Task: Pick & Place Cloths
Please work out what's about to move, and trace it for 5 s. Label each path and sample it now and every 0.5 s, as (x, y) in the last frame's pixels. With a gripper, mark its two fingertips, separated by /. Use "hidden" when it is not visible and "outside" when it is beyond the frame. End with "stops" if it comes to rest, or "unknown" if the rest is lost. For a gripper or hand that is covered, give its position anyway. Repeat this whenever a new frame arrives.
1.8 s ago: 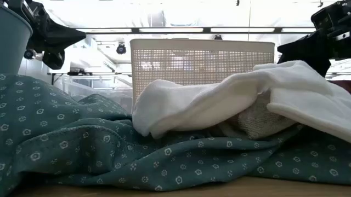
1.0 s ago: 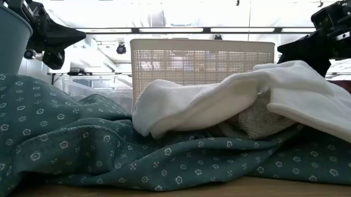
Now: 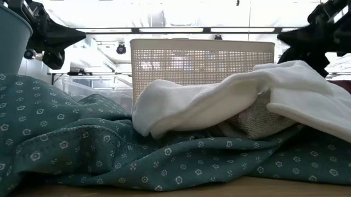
black garment: (310, 74) (321, 73) (332, 71) (315, 57) (304, 50) (320, 66) (324, 64) (335, 72) (338, 75) stops
robot's right gripper: (277, 36)/(277, 36) outside (306, 38)/(306, 38) outside (269, 1)/(269, 1) outside outside outside (304, 23)/(304, 23) (296, 54)/(299, 55) (309, 82)/(309, 77)

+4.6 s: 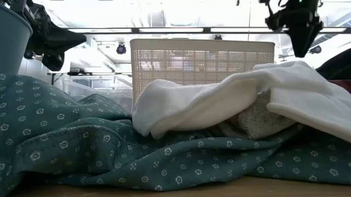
black garment: (338, 76) (338, 76) (338, 76) (337, 74) (335, 72) (332, 69) (301, 54) (264, 35) (228, 13) (212, 34) (214, 59)
robot's right gripper: (296, 59)/(300, 59) (311, 83)/(311, 78) (293, 56)/(299, 54) (306, 73)/(316, 70) (328, 89)/(332, 86) (314, 76)/(314, 76) (277, 14)/(277, 14) outside outside outside (200, 14)/(200, 14)

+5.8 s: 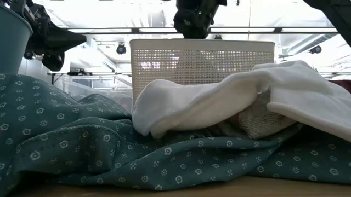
robot's right gripper: (184, 57)/(184, 57) (194, 64)/(196, 66) (195, 30)/(201, 40) outside/(205, 13) outside outside/(263, 21) (348, 17)/(315, 39) outside/(315, 35) outside/(310, 42) (311, 21)/(278, 44) (316, 43)/(286, 59)

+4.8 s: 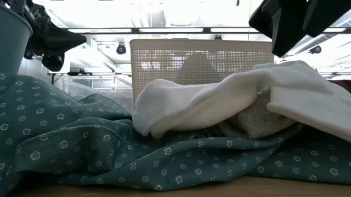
green patterned cloth: (156, 142) (156, 142) (156, 142) (156, 142) (156, 142) (156, 142) (157, 142) (186, 123) (209, 99) (229, 73) (242, 53)
white sock: (239, 101) (239, 101) (239, 101) (239, 101) (239, 101) (239, 101) (239, 101) (227, 63) (203, 68) (172, 101) (147, 127)
grey sock with purple stripes: (255, 117) (255, 117) (255, 117) (255, 117) (255, 117) (255, 117) (255, 117) (250, 67) (213, 63) (154, 91) (107, 114)
maroon garment: (337, 107) (337, 107) (337, 107) (337, 107) (337, 107) (337, 107) (337, 105) hidden hidden hidden (314, 109)
robot's right gripper: (308, 36)/(280, 54) (337, 65)/(309, 74) outside outside outside outside outside outside outside outside outside

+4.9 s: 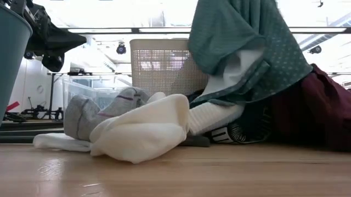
green patterned cloth: (244, 52) (235, 57) (226, 61) (222, 63) (222, 64) (222, 64) (222, 64) (222, 64) (222, 64) (221, 60) (209, 52)
maroon garment: (314, 109) (312, 106) (311, 103) (310, 102) (310, 102) (310, 102) (310, 102) (310, 102) (310, 102) (310, 101) (311, 99)
robot's right gripper: outside outside (191, 7)/(192, 7) (189, 63)/(189, 62) (198, 43)/(200, 41) outside/(229, 5) (271, 30)/(268, 36) (261, 66)/(261, 67) (254, 82)/(254, 82) (230, 45)/(230, 45) outside

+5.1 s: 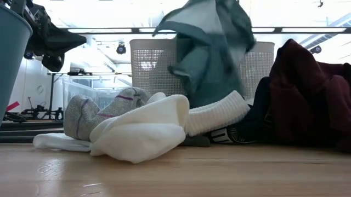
green patterned cloth: (206, 50) (203, 57) (200, 63) (200, 67) (200, 68) (200, 68) (200, 68) (200, 67) (202, 59) (204, 52) (206, 57)
robot's right gripper: outside outside (187, 25)/(187, 25) (189, 58)/(189, 58) (202, 29)/(202, 30) (228, 22)/(218, 20) (234, 49)/(223, 36) (222, 50)/(216, 39) (207, 23)/(207, 22) (206, 4)/(206, 4) (206, 14)/(206, 14)

